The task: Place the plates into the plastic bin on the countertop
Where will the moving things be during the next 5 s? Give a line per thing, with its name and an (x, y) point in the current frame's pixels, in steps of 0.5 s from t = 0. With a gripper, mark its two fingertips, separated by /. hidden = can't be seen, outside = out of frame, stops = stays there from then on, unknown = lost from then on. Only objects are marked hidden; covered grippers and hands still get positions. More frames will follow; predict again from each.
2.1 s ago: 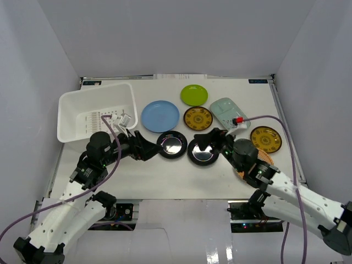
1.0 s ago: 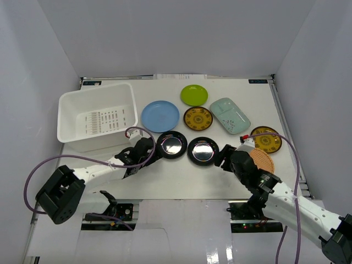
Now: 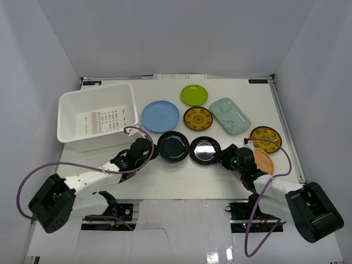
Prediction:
black plate: (173, 146) (160, 103) (98, 105) (106, 126) (107, 128) (107, 128) hidden hidden hidden hidden hidden
black plate: (205, 151) (204, 149) (200, 134) (155, 115) (119, 100) (112, 125) (108, 127) stops
yellow patterned plate: (198, 118) (198, 118) (198, 118) (198, 118) (198, 118) (198, 118) (198, 118) (198, 118) (198, 119) (197, 126) (159, 86)
robot's left gripper: (158, 147)/(158, 147) (140, 105)/(140, 105) (86, 112)/(86, 112) (89, 127)/(97, 117) (86, 90)/(97, 77) (112, 88)/(126, 82) (160, 112)/(171, 109) (178, 137)/(190, 131) (188, 129)/(195, 124) (187, 129)/(187, 129) (169, 93)/(169, 93)
robot's right gripper: (214, 154)/(218, 156) (218, 153)/(218, 153) (216, 137)/(216, 137) (169, 112)/(169, 112) (133, 95)/(133, 95) (111, 113)/(122, 110) (200, 103)/(201, 103) (248, 139)/(253, 143) (251, 138)/(256, 142) (270, 142)/(279, 154) (271, 148)/(275, 159)

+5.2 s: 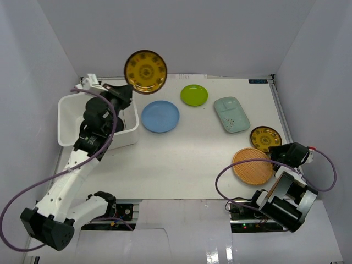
yellow patterned plate: (146, 72) (111, 97) (101, 119) (108, 125) (109, 126) (109, 126) (110, 125) (111, 125) (108, 124) (105, 123) (105, 123)
yellow patterned plate: (266, 140) (253, 124) (216, 100) (157, 107) (121, 114) (104, 120) (109, 127) (109, 127) (107, 126) (103, 124) (103, 124)
blue plate: (160, 117) (160, 117) (160, 117) (160, 117) (160, 117) (160, 117) (160, 117) (160, 117) (160, 117) (166, 117) (177, 114)
robot's left gripper: (133, 85)/(133, 85) (95, 114)/(95, 114) (91, 124)/(92, 124) (91, 123)/(104, 110) (108, 75)/(121, 72) (130, 86)/(141, 85) (126, 95)/(137, 88) (169, 138)/(183, 131) (158, 140)/(168, 128) (158, 132)/(160, 130) (161, 127)/(161, 127)
robot's right gripper: (271, 148)/(273, 156) (278, 134)/(278, 134) (228, 108)/(228, 108) (172, 110)/(172, 110) (127, 104)/(127, 104) (112, 120)/(121, 118) (149, 110)/(155, 108) (236, 130)/(240, 131) (233, 139)/(238, 141) (223, 143)/(228, 144) (216, 122)/(222, 122)

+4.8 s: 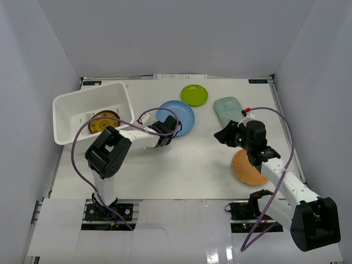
blue plate: (175, 118) (140, 92) (105, 87) (102, 112) (102, 119) stops
lime green plate: (194, 95) (194, 95) (194, 95) (194, 95) (193, 95) (183, 89) (120, 85) (96, 120) (101, 121) stops
robot's left gripper: (163, 130)/(163, 130) (141, 92)/(141, 92) (83, 113)/(83, 113) (88, 125)/(88, 125) (86, 121)/(98, 107) (118, 93)/(130, 87) (127, 75)/(137, 83) (128, 73)/(139, 80) (136, 85)/(147, 84) (203, 145)/(216, 147) (223, 162)/(234, 164)
robot's right gripper: (215, 134)/(220, 135) (214, 109)/(220, 110) (201, 100)/(209, 106) (199, 102)/(205, 108) (201, 103)/(201, 104) (199, 100)/(199, 100) (134, 87)/(134, 87) (106, 114)/(113, 113) (142, 105)/(149, 104) (256, 118)/(260, 121) (252, 122)/(255, 124)

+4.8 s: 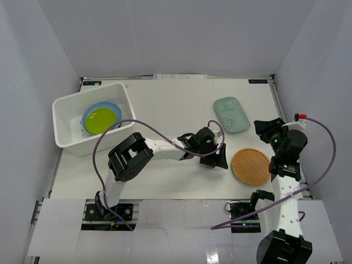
white plastic bin: (94, 118) (94, 118) (94, 118) (94, 118) (94, 118) (94, 118) (94, 118) (95, 118) (105, 120) (122, 121) (130, 122)
blue plate: (102, 119) (102, 119) (102, 119) (102, 119) (102, 119) (102, 119) (102, 119) (102, 119) (112, 120) (129, 121) (136, 122)
orange woven plate: (252, 166) (252, 166) (233, 170) (152, 100) (103, 105) (99, 118) (100, 121) (100, 121) (109, 121) (125, 122) (133, 123)
pale green rectangular plate: (232, 115) (232, 115) (232, 115) (232, 115) (232, 115) (232, 115) (232, 115) (230, 114) (228, 117) (226, 110) (180, 98)
robot's left gripper: (215, 164)/(227, 166) (232, 161)/(238, 162) (223, 167)/(223, 167) (133, 93)/(133, 93) (90, 113)/(90, 113) (86, 129)/(96, 114) (107, 112)/(119, 101) (127, 116)/(142, 110) (144, 120)/(160, 116) (168, 112)/(184, 110) (150, 76)/(166, 77)
robot's right gripper: (256, 121)/(259, 123) (253, 116)/(256, 117) (251, 113)/(256, 115) (249, 113)/(254, 115) (243, 122)/(247, 125) (242, 125)/(248, 130) (245, 115)/(257, 123) (239, 119)/(245, 123) (237, 127)/(237, 127) (237, 124)/(237, 124) (203, 107)/(203, 107)

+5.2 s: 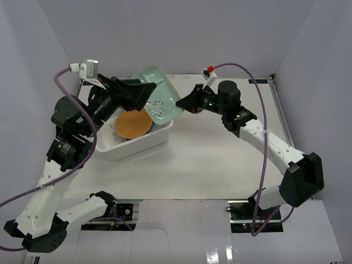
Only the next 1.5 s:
pale green rectangular plate: (156, 95) (126, 111) (131, 119) (132, 120)
robot's left gripper: (141, 79)/(156, 83) (140, 89)/(155, 95) (137, 94)/(153, 101) (128, 100)/(146, 104)
robot's right gripper: (177, 102)/(177, 102) (140, 109)/(141, 109) (140, 118)/(148, 114) (143, 102)/(156, 96)

